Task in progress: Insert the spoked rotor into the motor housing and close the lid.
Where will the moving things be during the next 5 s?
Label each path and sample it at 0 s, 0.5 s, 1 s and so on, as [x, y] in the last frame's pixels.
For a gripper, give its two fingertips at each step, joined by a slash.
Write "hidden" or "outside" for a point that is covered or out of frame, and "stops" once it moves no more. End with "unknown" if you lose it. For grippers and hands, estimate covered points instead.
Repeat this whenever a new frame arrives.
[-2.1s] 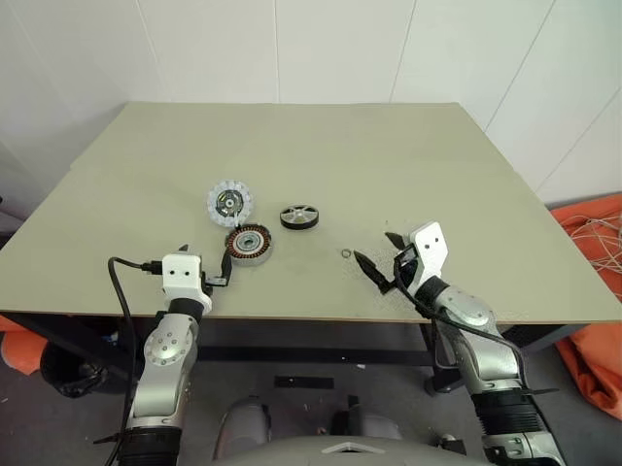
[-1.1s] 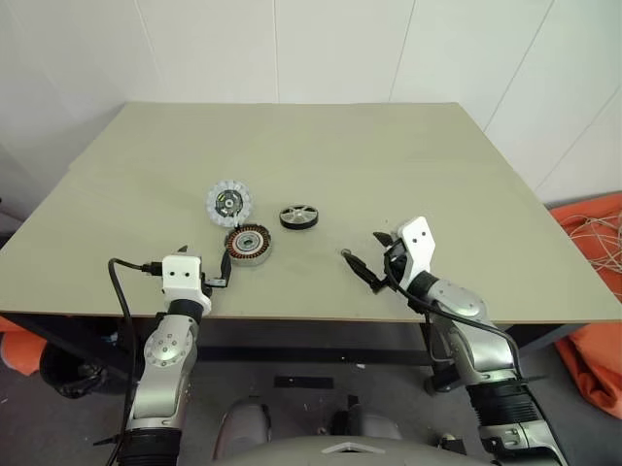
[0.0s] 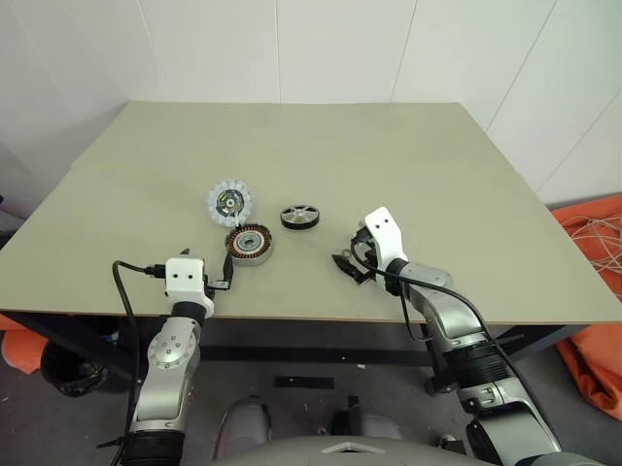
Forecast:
small metal ring: [346, 253] [347, 253] [344, 251] [309, 245] [272, 244] [253, 245] [247, 243] stops
left gripper: [189, 249]/[229, 252] [189, 249]/[230, 252] [189, 249]/[230, 252] [190, 248]/[231, 252] [191, 248]/[231, 251] [191, 248]/[231, 251] [190, 248]/[231, 251] [190, 248]/[230, 251] [190, 248]/[230, 252] [200, 239]/[239, 247] [216, 229]/[249, 240]
right gripper: [331, 254]/[354, 241] [340, 254]/[352, 246] [342, 251]/[346, 248] [307, 245]/[312, 242] [270, 245]/[275, 241] [251, 247]/[256, 243] [245, 245]/[250, 241] [243, 243]/[250, 238] [240, 237]/[251, 226] [250, 225]/[260, 215] [267, 217]/[271, 213]

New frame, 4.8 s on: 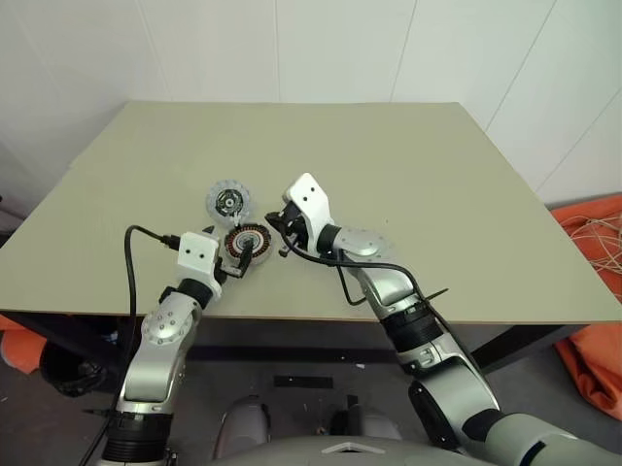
left gripper: [213, 226]/[251, 240] [221, 232]/[247, 242] [230, 238]/[243, 243] [236, 244]/[240, 246] [240, 244]/[243, 246] [245, 247]/[249, 250] [249, 246]/[253, 249] [248, 242]/[252, 245] [238, 231]/[242, 234] [234, 235]/[238, 238] [233, 240]/[237, 243]

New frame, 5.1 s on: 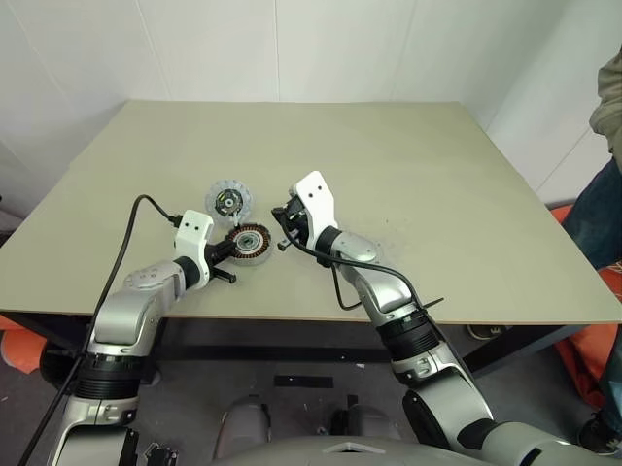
left gripper: [233, 241]/[237, 244] [239, 240]/[243, 243] [242, 233]/[245, 236] [244, 228]/[248, 230] [246, 233]/[250, 236] [240, 232]/[244, 235] [241, 224]/[245, 227] [231, 229]/[235, 231] [205, 232]/[208, 233] [192, 228]/[196, 228] [195, 231]/[199, 231]
right gripper: [271, 212]/[275, 209] [272, 211]/[276, 208] [272, 211]/[276, 208] [272, 210]/[276, 207] [273, 209]/[277, 207] [273, 209]/[277, 206] [273, 210]/[277, 207] [276, 213]/[286, 208] [284, 220]/[307, 210] [284, 215]/[290, 205] [313, 217]/[307, 203]

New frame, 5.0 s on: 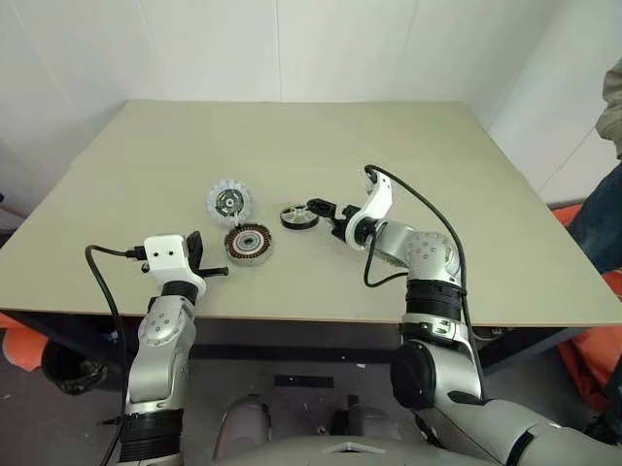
spoked rotor: [298, 217] [298, 217] [298, 217] [294, 211] [292, 210] [276, 205] [260, 228] [256, 231] [252, 224] [247, 231] [244, 232]
right gripper: [313, 217]/[307, 203] [317, 224]/[305, 209] [314, 223]/[305, 204] [306, 212]/[305, 205] [304, 209]/[303, 202] [290, 205]/[290, 198] [278, 227]/[277, 221] [272, 230]/[271, 224] [269, 225]/[268, 218] [264, 231]/[263, 225] [262, 232]/[261, 226]

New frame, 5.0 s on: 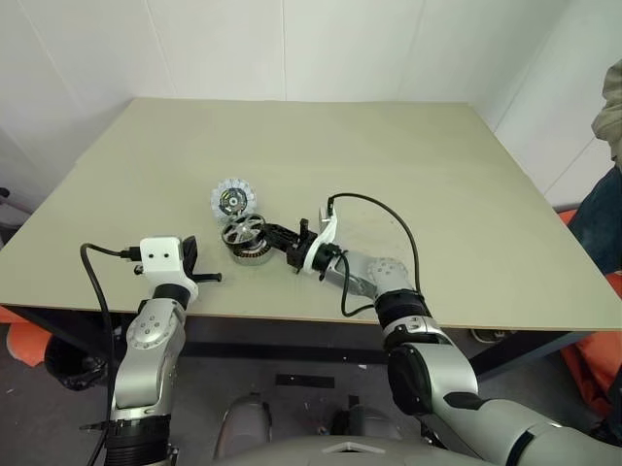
spoked rotor: [244, 232] [247, 234] [249, 233] [249, 234] [253, 238] [254, 241] [253, 241] [252, 241] stops
left gripper: [191, 236]/[194, 236] [193, 232]/[197, 232] [196, 232]/[200, 232] [198, 232]/[202, 232] [199, 229]/[203, 229] [200, 229]/[204, 229] [200, 227]/[204, 227] [201, 227]/[205, 227] [202, 227]/[206, 227] [206, 217]/[216, 221] [215, 202]/[237, 218]
right gripper: [262, 232]/[261, 226] [265, 237]/[257, 217] [265, 234]/[257, 213] [264, 236]/[253, 217] [266, 236]/[258, 222] [272, 229]/[269, 221] [273, 210]/[288, 204] [253, 240]/[257, 236] [256, 242]/[260, 238] [277, 226]/[281, 223] [315, 219]/[319, 216]

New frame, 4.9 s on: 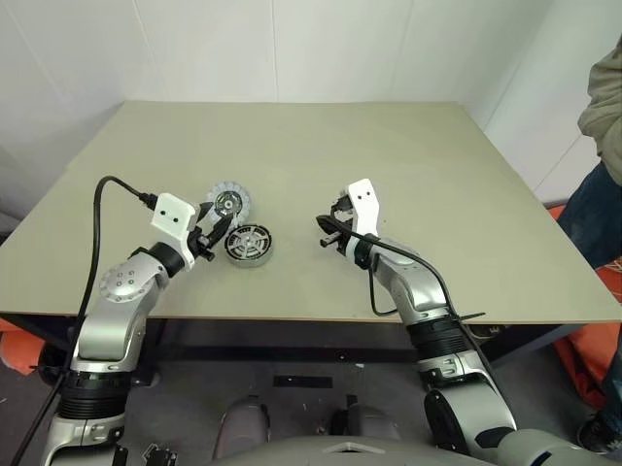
spoked rotor: [248, 242] [249, 242] [251, 242] [253, 241] [254, 241] [255, 241] [255, 241] [256, 242] [262, 244] [271, 249] [259, 246]
motor housing with copper coils: [249, 246] [250, 246] [252, 245] [254, 245] [255, 245] [255, 245] [255, 245] [257, 245] [263, 248] [272, 252] [260, 249]
round lid with circuit board: [228, 204] [230, 204] [232, 203] [235, 202] [235, 202] [235, 202] [236, 202] [245, 200] [261, 199] [277, 204] [269, 203]
left gripper: [213, 203]/[234, 214] [222, 204]/[239, 235] [234, 221]/[221, 261] [259, 249]/[239, 286] [258, 248]/[235, 283] [261, 249]/[237, 284] [262, 249]/[240, 281] [262, 249]/[248, 264] [260, 251]/[251, 262] [262, 255]/[254, 265] [249, 248]/[240, 260]
right gripper: [316, 218]/[320, 216] [310, 221]/[314, 218] [307, 220]/[311, 217] [309, 220]/[313, 217] [305, 220]/[308, 217] [303, 220]/[307, 217] [303, 220]/[307, 217] [304, 219]/[308, 217] stops

